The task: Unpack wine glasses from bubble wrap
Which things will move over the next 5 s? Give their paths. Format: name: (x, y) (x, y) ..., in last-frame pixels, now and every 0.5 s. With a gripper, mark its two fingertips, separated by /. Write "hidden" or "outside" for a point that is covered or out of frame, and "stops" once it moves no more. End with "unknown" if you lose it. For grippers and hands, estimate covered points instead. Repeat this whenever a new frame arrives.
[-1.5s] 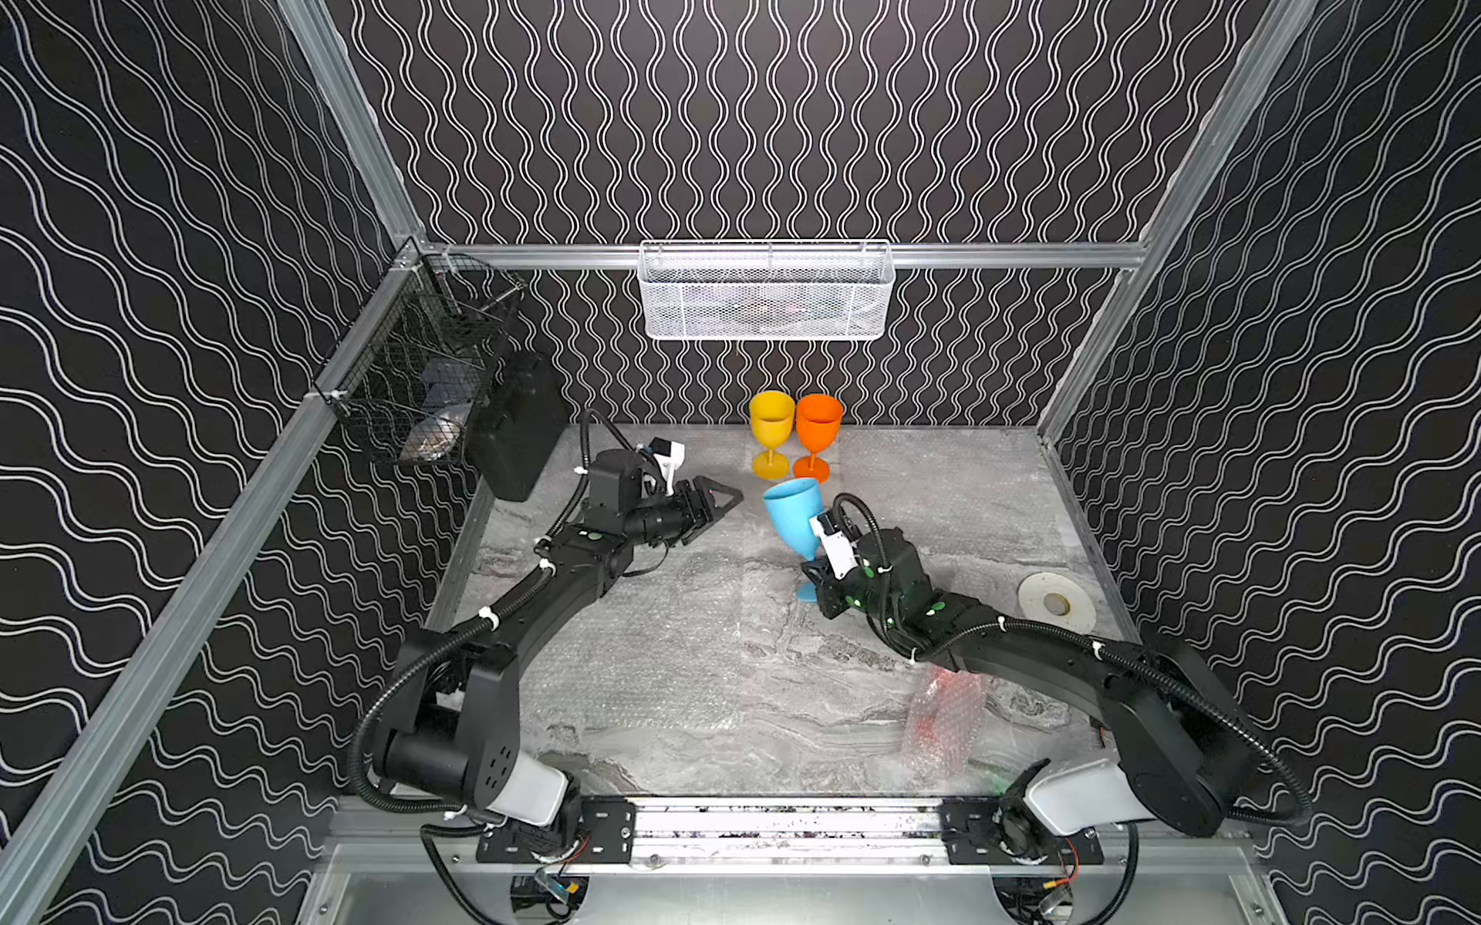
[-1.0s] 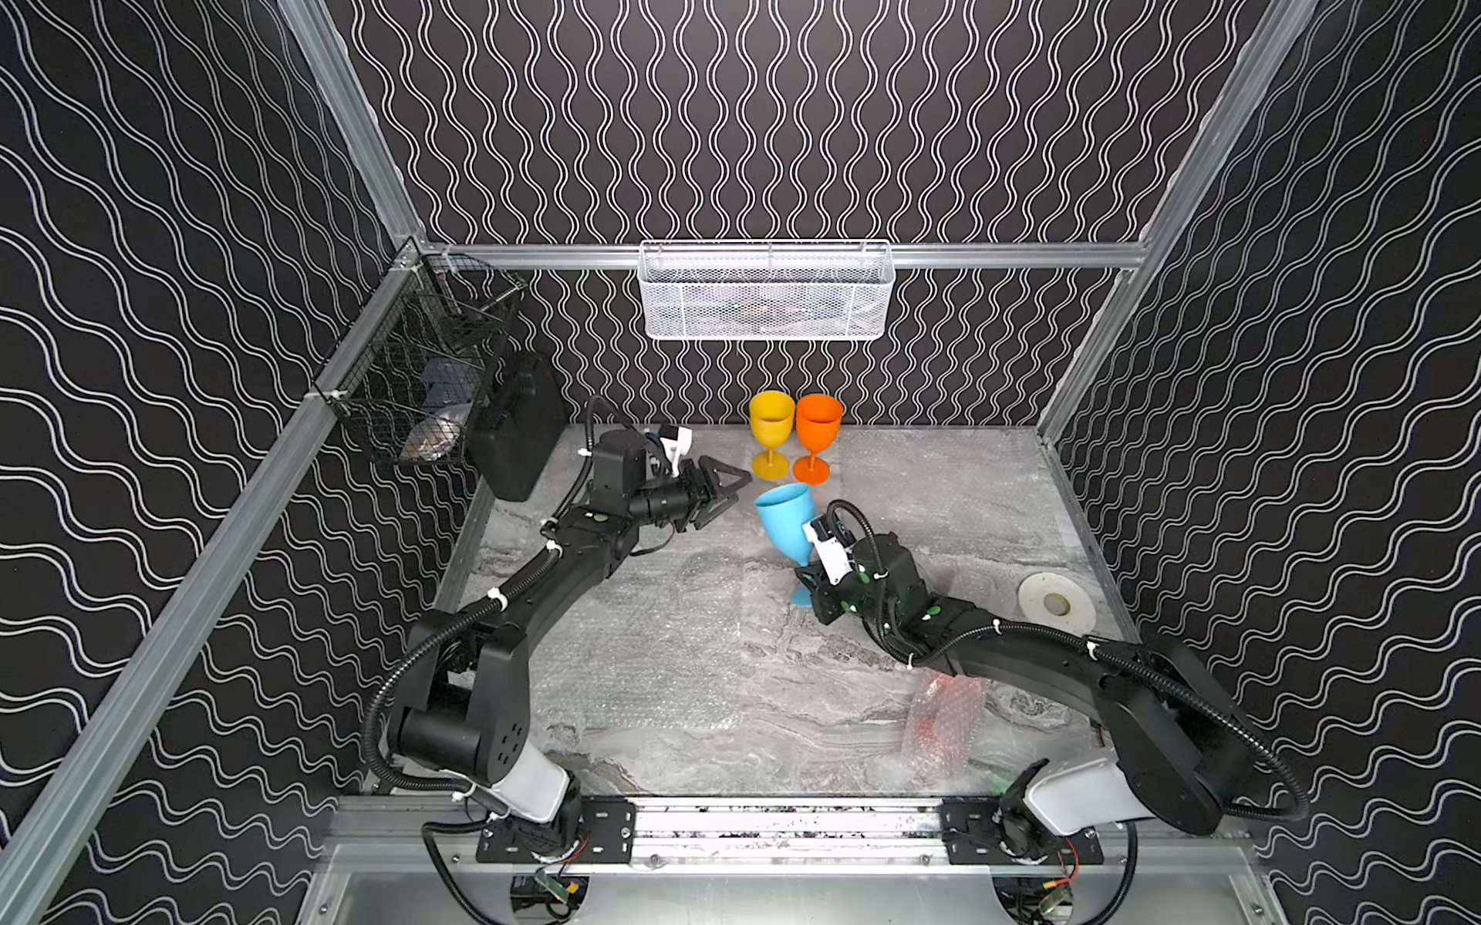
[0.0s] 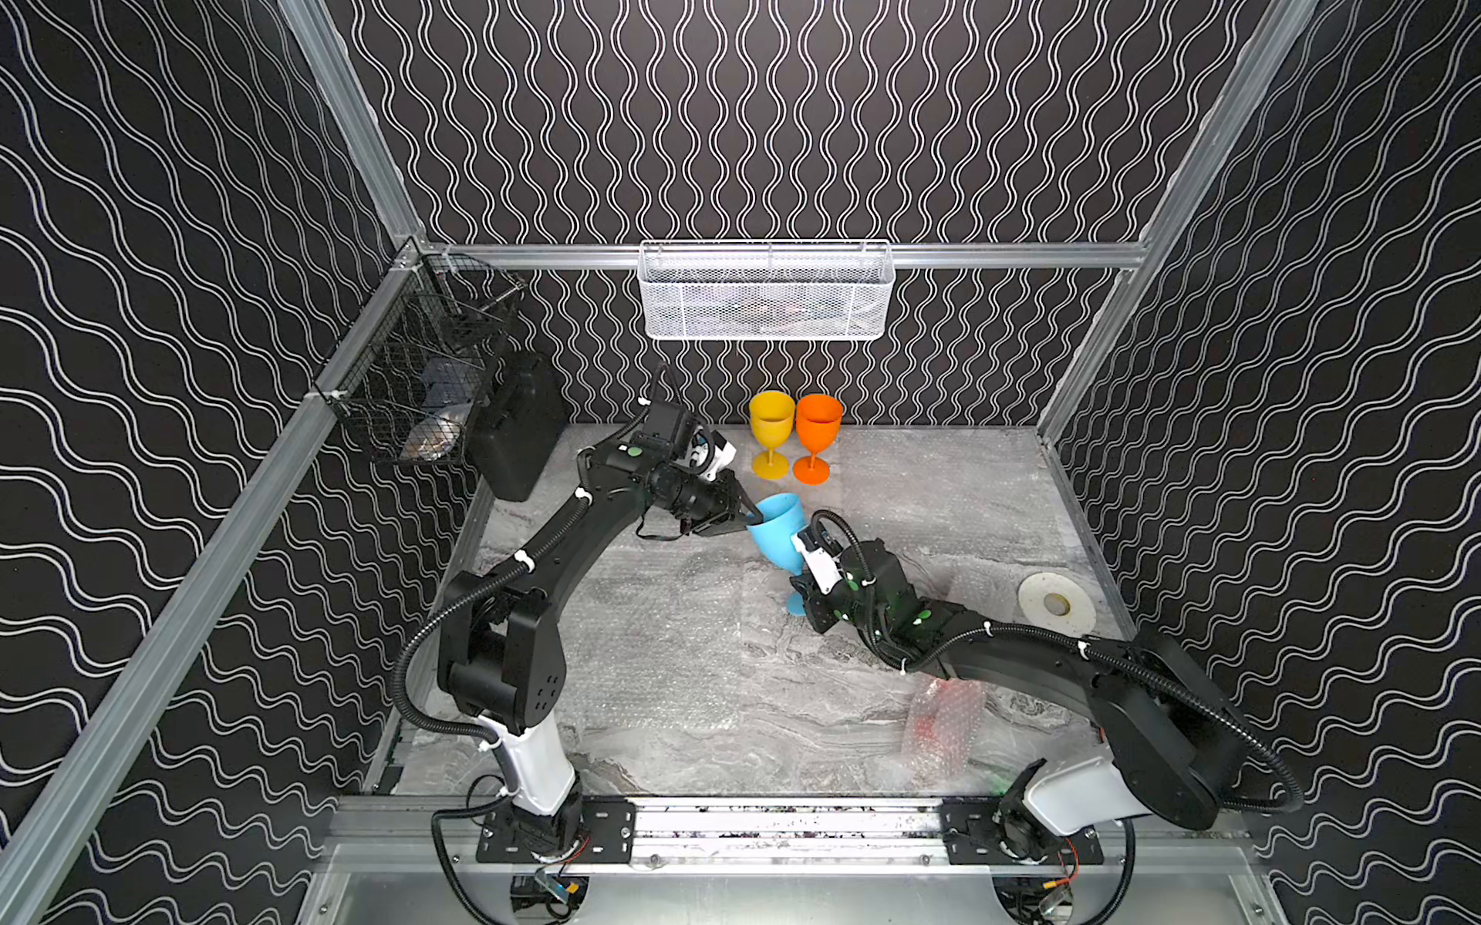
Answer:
blue wine glass: (784, 546) (783, 544) (781, 542) (778, 531) (775, 510) (771, 488) (764, 486) stops
robot's left gripper: (754, 525)/(764, 520) (754, 531)/(755, 531) (754, 529)/(754, 529) (731, 504)/(731, 504) (737, 475)/(738, 475) (748, 463)/(748, 463) (739, 465)/(744, 466) (736, 460)/(763, 463) (727, 499)/(755, 503) (742, 576)/(764, 580) (820, 603)/(835, 609)
robot's right gripper: (792, 579)/(796, 576) (794, 584)/(798, 581) (784, 575)/(806, 560) (788, 572)/(818, 554) (799, 555)/(834, 542) (825, 543)/(863, 537) (829, 542)/(866, 536) (830, 546)/(867, 541) (840, 542)/(879, 537) (869, 543)/(909, 546) (921, 609)/(964, 627)

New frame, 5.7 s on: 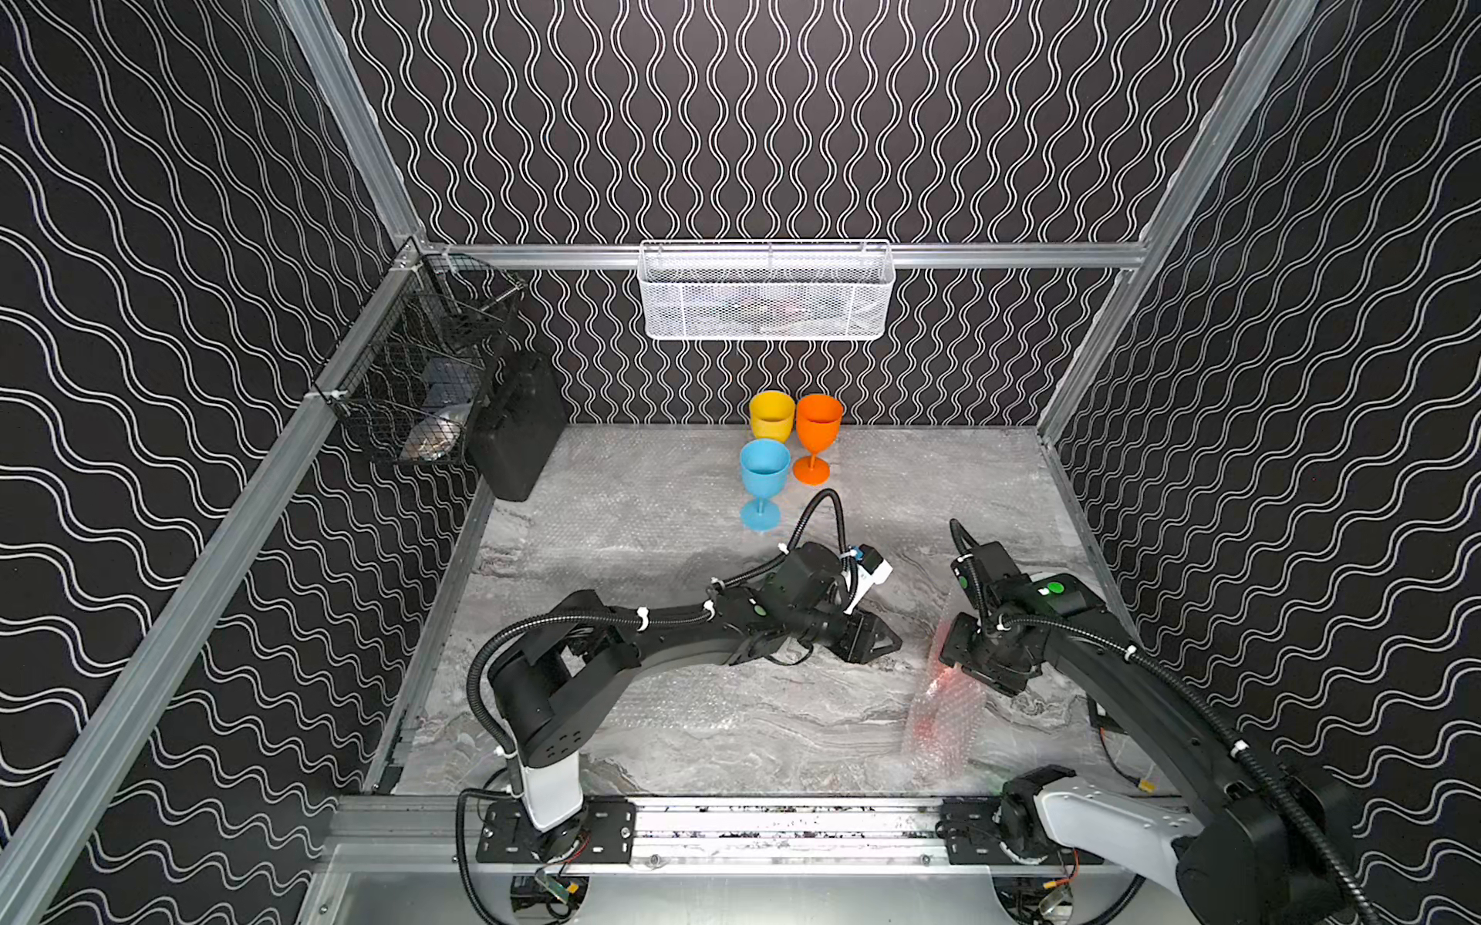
red wine glass: (949, 682) (937, 675) (872, 666) (864, 665) (862, 662) (860, 657) (854, 652) stops
clear bubble wrap sheet: (949, 687) (937, 682) (877, 678) (868, 675) (867, 672) (865, 668) (859, 663) stops
robot's left gripper: (886, 637)/(900, 646) (887, 633)/(903, 644) (841, 630)/(858, 637) (835, 662)/(855, 667) (845, 669)/(863, 672) (855, 672)/(858, 672) (848, 659)/(850, 659) stops
robot's right gripper: (949, 661)/(985, 679) (946, 674)/(949, 675) (892, 668)/(896, 669) (877, 671)/(881, 672) (874, 671)/(877, 672) (873, 671)/(877, 672) (866, 649)/(882, 652) (869, 642)/(887, 642) (856, 645)/(878, 644) stops

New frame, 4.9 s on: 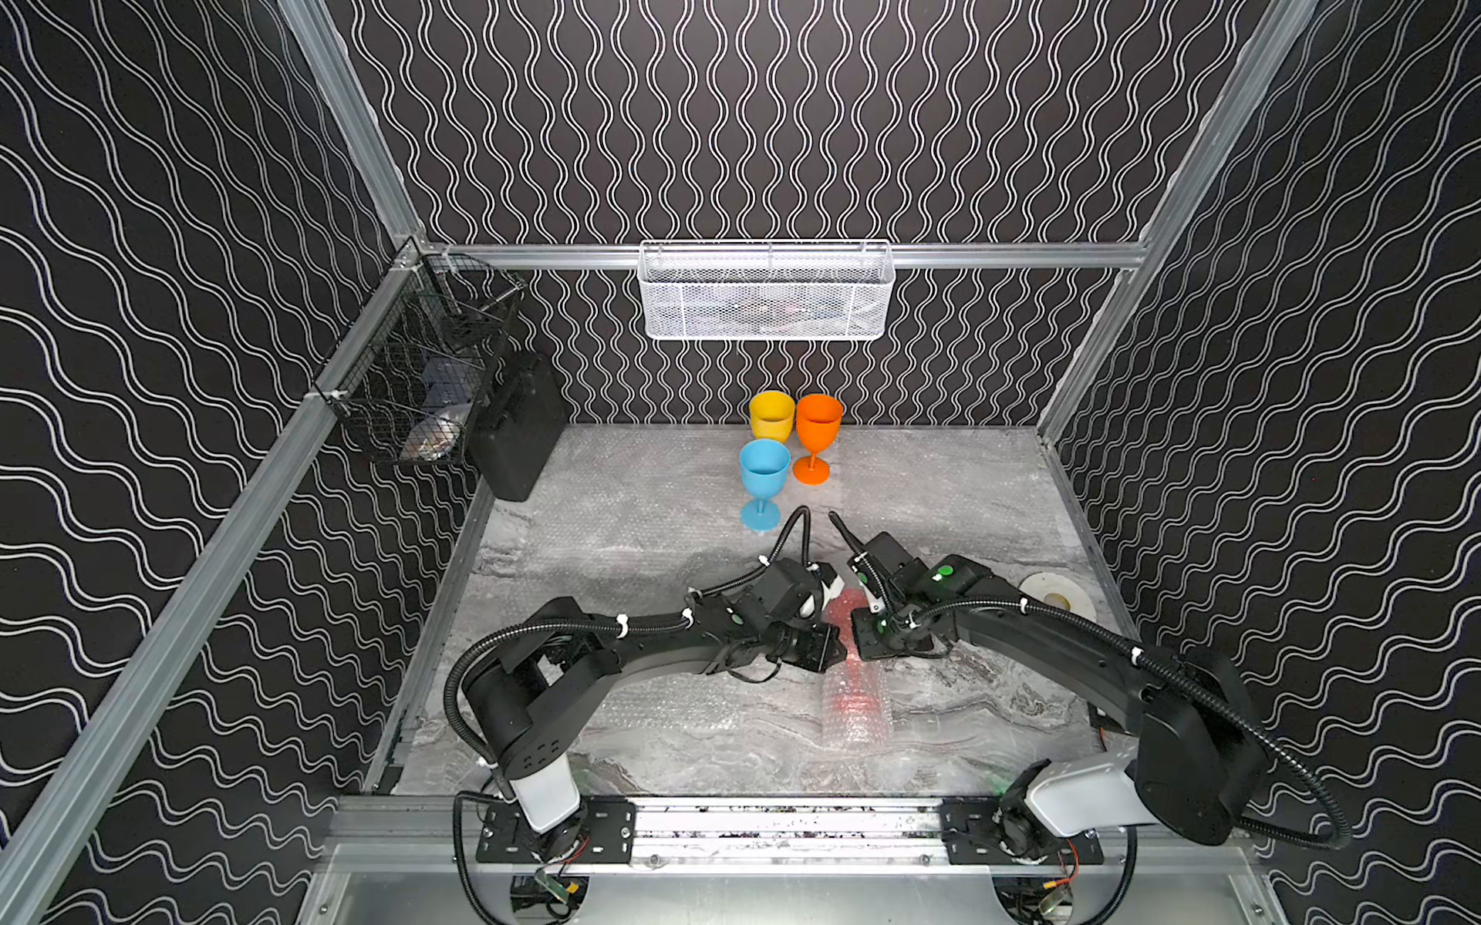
red wine glass: (852, 645) (852, 645) (850, 645) (848, 644) (843, 640) (840, 638) (876, 624) (924, 624) stops
clear bubble wrap sheet: (856, 654) (856, 654) (854, 653) (851, 652) (846, 651) (847, 648) (883, 633) (933, 633) (945, 635) (951, 636) (958, 636)
robot's left gripper: (844, 656)/(846, 656) (843, 656)/(845, 656) (842, 654)/(844, 655) (840, 653)/(842, 653) (834, 650)/(836, 650) (826, 648)/(828, 648) (856, 629)/(857, 629) (912, 631)/(913, 632) (917, 641)/(919, 642) (902, 635)/(919, 641) (896, 623)/(915, 631)
robot's right gripper: (866, 647)/(872, 647) (868, 647)/(869, 647) (868, 646)/(869, 646) (868, 645)/(870, 645) (869, 648)/(870, 647) (883, 644)/(884, 644) (937, 624)/(938, 624) (977, 607)/(978, 607) (989, 611)/(990, 612) (988, 608)/(989, 609) (986, 598)/(1010, 613)

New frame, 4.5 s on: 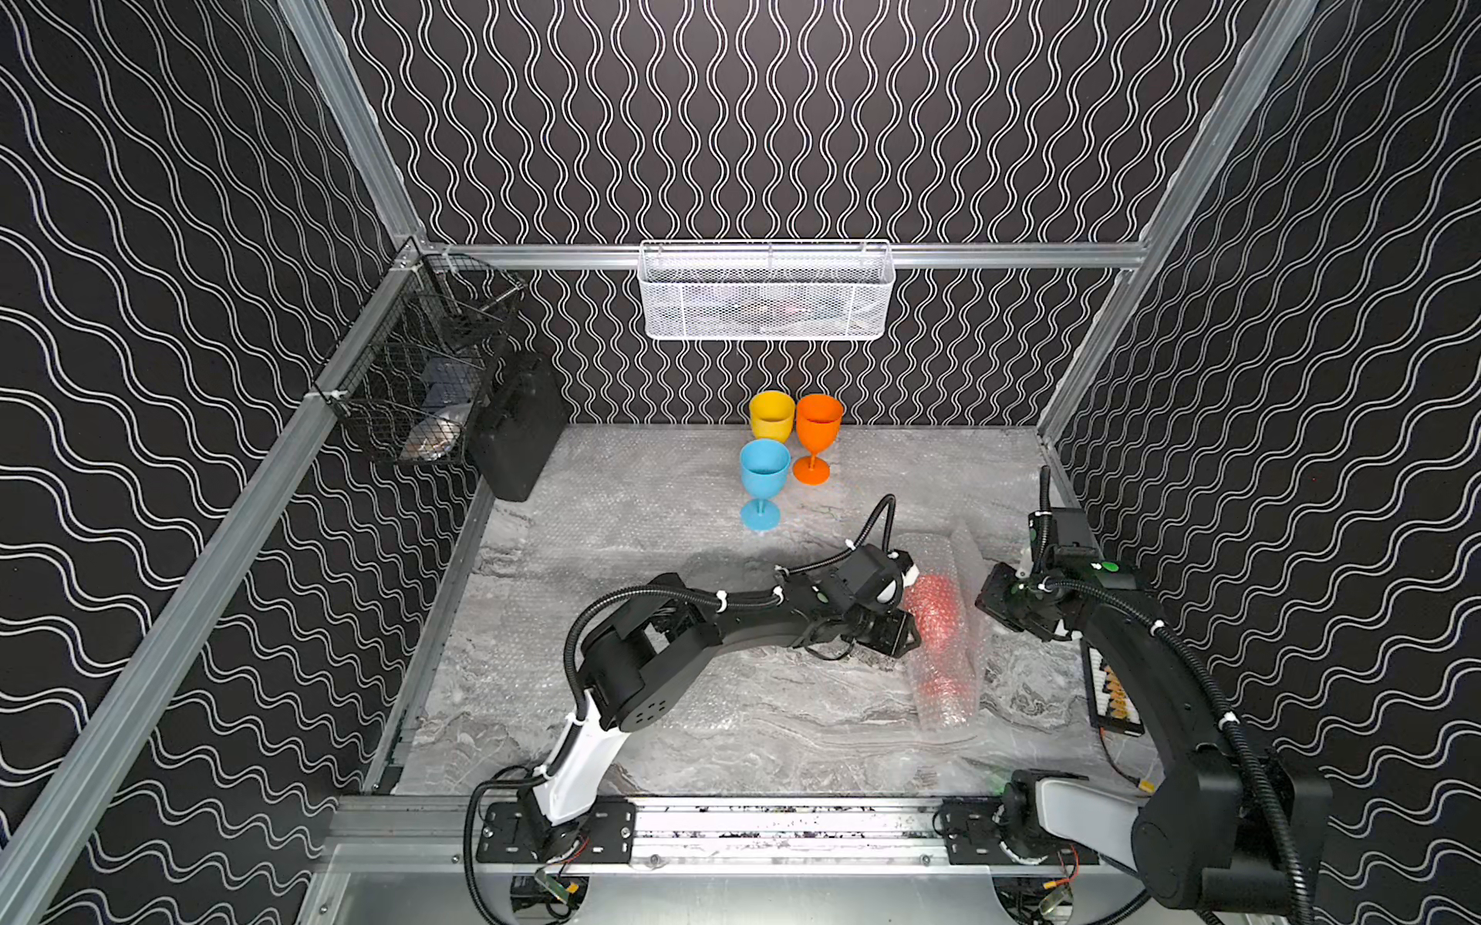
red wine glass: (935, 631) (932, 630) (930, 629) (926, 629) (893, 627) (889, 627) (889, 627) (889, 627) (888, 626) (909, 623) (934, 628)
robot's left gripper: (902, 635)/(919, 641) (896, 623)/(915, 631) (880, 622)/(899, 630) (848, 611)/(868, 617) (839, 602)/(859, 607) (793, 605)/(814, 608) (790, 607)/(812, 609) (776, 625)/(801, 628) (780, 620)/(806, 623) (796, 632)/(821, 636) (818, 628)/(838, 631)
robot's right gripper: (988, 608)/(989, 609) (986, 598)/(1010, 613) (963, 594)/(989, 613) (926, 603)/(951, 623) (871, 607)/(897, 624) (827, 583)/(851, 599) (887, 587)/(925, 606) (867, 614)/(910, 625) (872, 616)/(906, 624) (900, 612)/(934, 624) (921, 618)/(956, 632)

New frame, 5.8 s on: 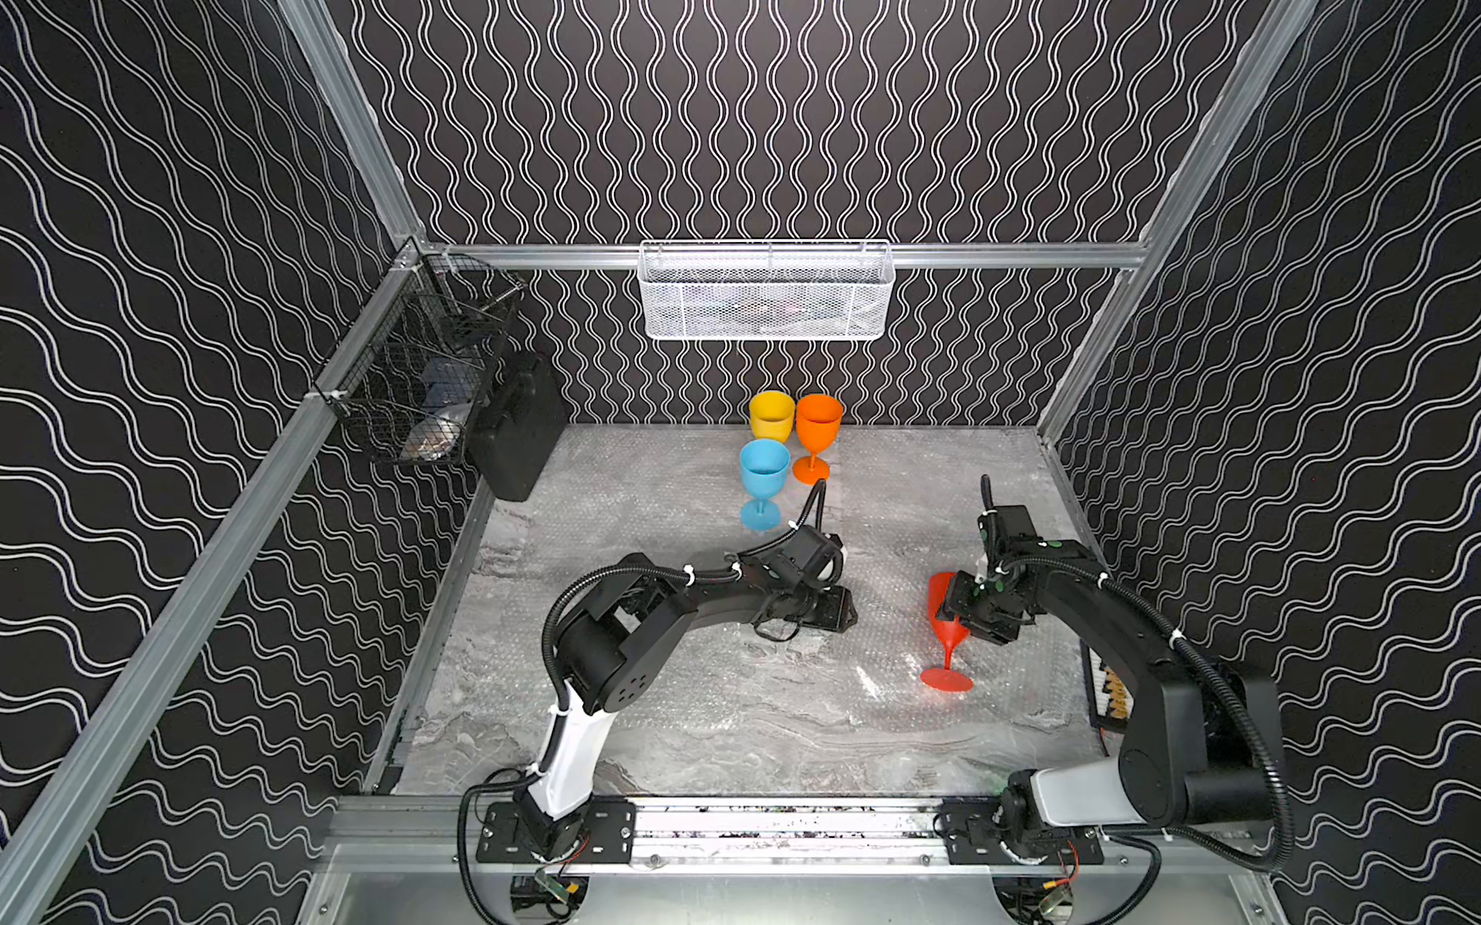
red wine glass: (949, 624) (949, 622) (949, 622) (951, 622) (953, 621) (956, 620) (936, 598) (891, 587) (850, 579) (830, 581) (812, 585)
robot's left gripper: (837, 617)/(856, 620) (842, 609)/(861, 613) (838, 601)/(860, 606) (813, 590)/(843, 597) (806, 584)/(837, 592) (804, 585)/(835, 593) (805, 574)/(836, 577) (780, 533)/(806, 525) (782, 528)/(803, 515) (781, 538)/(799, 527) (776, 551)/(789, 546)
robot's right gripper: (941, 617)/(971, 632) (942, 617)/(971, 632) (936, 612)/(975, 631) (930, 611)/(971, 632) (929, 613)/(968, 631) (935, 614)/(964, 627) (919, 595)/(952, 605) (864, 580)/(898, 578) (827, 582)/(857, 570) (802, 591)/(831, 573) (794, 595)/(822, 574)

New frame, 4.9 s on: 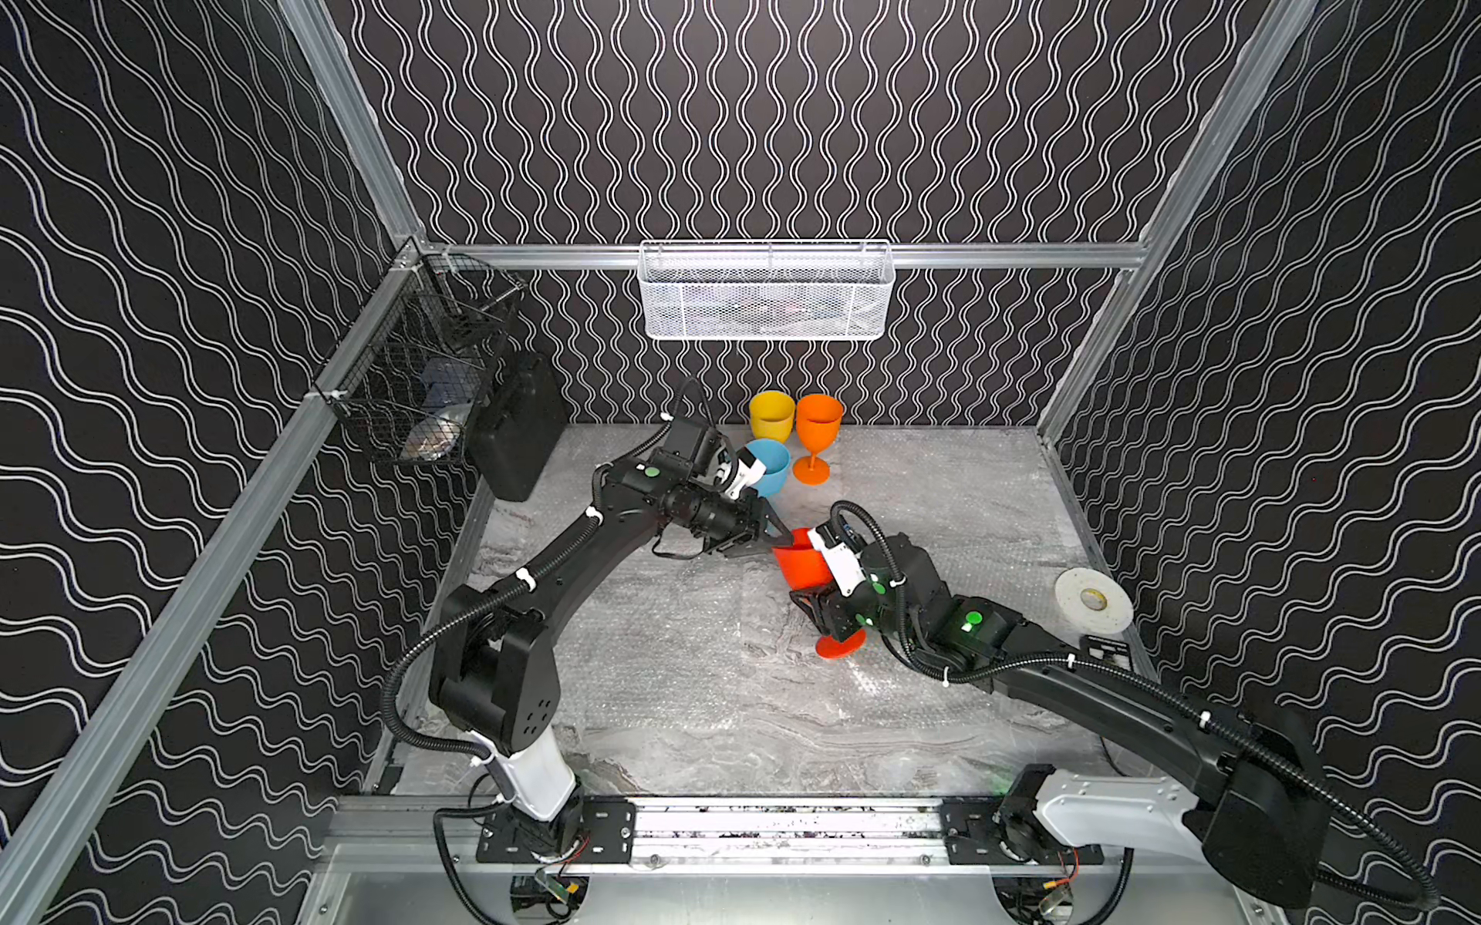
red wine glass: (815, 583) (806, 591) (800, 589) (794, 584) (783, 576) (761, 564) (751, 544) (761, 534) stops
robot's left gripper: (777, 546)/(791, 540) (771, 562)/(779, 559) (769, 564)/(770, 564) (764, 556)/(765, 556) (754, 555)/(755, 555) (729, 541)/(729, 541) (720, 522)/(721, 522) (740, 506)/(741, 507) (746, 505)/(747, 505) stops
robot's right gripper: (795, 593)/(824, 573) (789, 602)/(816, 580) (785, 606)/(813, 582) (779, 601)/(810, 576) (776, 604)/(813, 577) (775, 606)/(812, 581) (780, 600)/(822, 579) (815, 584)/(858, 576) stops

